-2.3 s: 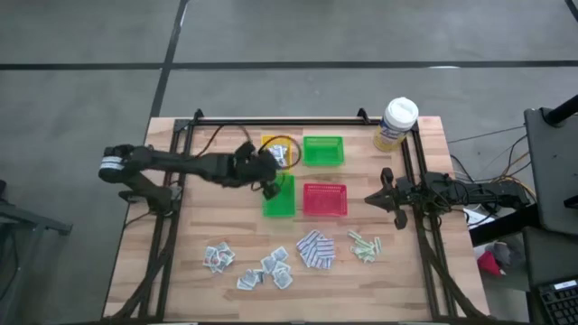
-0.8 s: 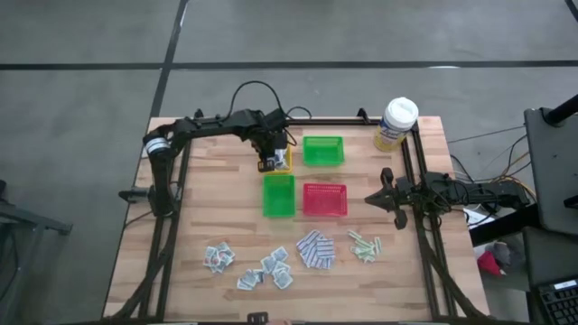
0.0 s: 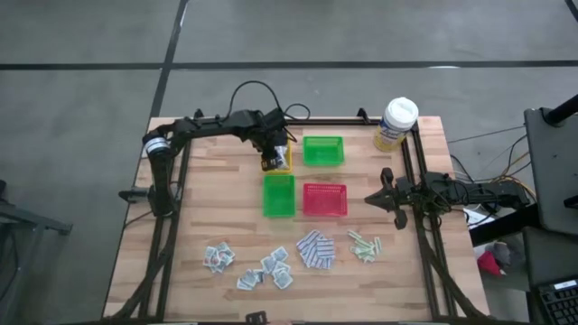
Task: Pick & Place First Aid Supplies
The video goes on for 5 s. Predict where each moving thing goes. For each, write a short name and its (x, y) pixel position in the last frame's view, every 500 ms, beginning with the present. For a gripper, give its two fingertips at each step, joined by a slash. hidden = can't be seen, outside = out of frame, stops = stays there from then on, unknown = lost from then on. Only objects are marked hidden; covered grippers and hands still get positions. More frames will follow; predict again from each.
robot's left gripper: (274, 149)/(275, 156) (263, 157)/(266, 165) (242, 190)/(247, 197) (241, 220)/(246, 227) (242, 236)/(243, 246) (247, 248)/(244, 258) (247, 249)/(243, 259) (248, 248)/(246, 258) (258, 262)/(256, 272) (273, 252)/(272, 262) (286, 241)/(286, 251)

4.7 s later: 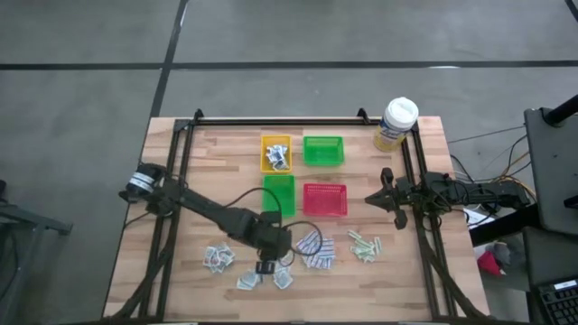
robot's left gripper: (281, 243)/(280, 253) (288, 241)/(288, 250) (285, 245)/(282, 255) (287, 241)/(284, 250) (285, 231)/(282, 240) (285, 235)/(282, 244) (284, 238)/(280, 246) (286, 237)/(281, 245) (284, 245)/(282, 248) stops

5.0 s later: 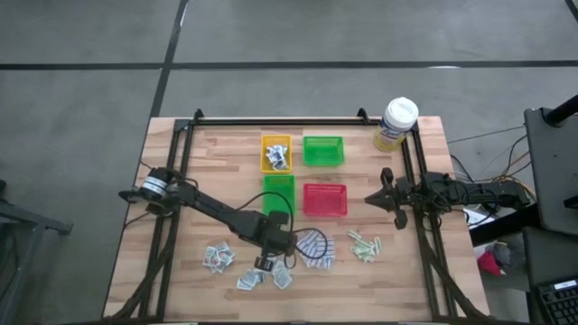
blue and white wipe packet: hidden hidden hidden hidden hidden hidden (297, 194) hidden hidden hidden (281, 151)
robot's left gripper: (282, 244)/(281, 246) (284, 240)/(284, 250) (283, 240)/(284, 250) (282, 242)/(284, 251) (284, 246)/(284, 248) (283, 240)/(283, 240) (292, 211)/(292, 211) (298, 166)/(298, 166) (287, 145)/(287, 145) (283, 146)/(283, 146) (283, 150)/(283, 150)

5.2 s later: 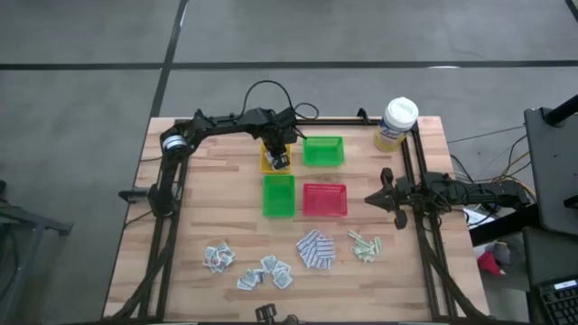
robot's left gripper: (282, 152)/(282, 152) (283, 146)/(285, 152) (273, 141)/(276, 149) (258, 180)/(263, 187) (255, 211)/(261, 219) (256, 226)/(260, 236) (254, 246)/(256, 258) (262, 253)/(262, 264) (269, 256)/(269, 268) (273, 252)/(273, 264) (274, 252)/(274, 263)

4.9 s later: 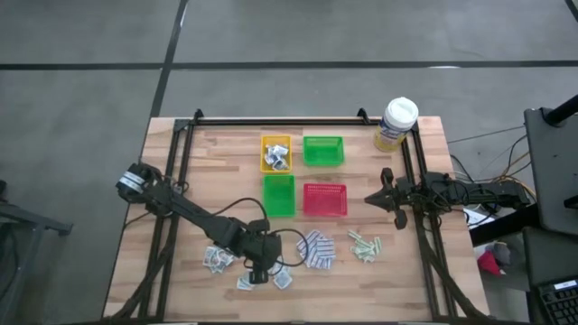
robot's left gripper: (274, 251)/(274, 263) (270, 250)/(270, 261) (269, 251)/(270, 261) (270, 251)/(270, 261) (264, 240)/(265, 251) (265, 240)/(265, 250) (271, 242)/(267, 252) (271, 245)/(266, 253) (272, 242)/(268, 249) (272, 246)/(268, 252) (270, 249)/(269, 250)

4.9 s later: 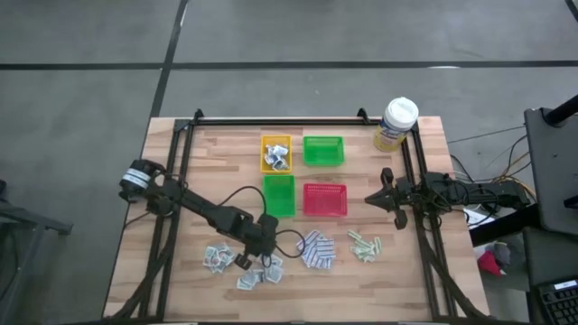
blue and white wipe packet: (274, 262) (274, 262) (275, 261) (275, 259) (278, 259) (291, 244) hidden hidden hidden hidden hidden
robot's left gripper: (270, 249)/(269, 251) (270, 249)/(270, 250) (270, 247)/(270, 247) (269, 244)/(269, 244) (266, 252)/(266, 252) (295, 234)/(295, 234) (296, 182)/(296, 182) (282, 153)/(282, 153) (275, 136)/(275, 136) (277, 141)/(277, 141) (278, 144)/(278, 144)

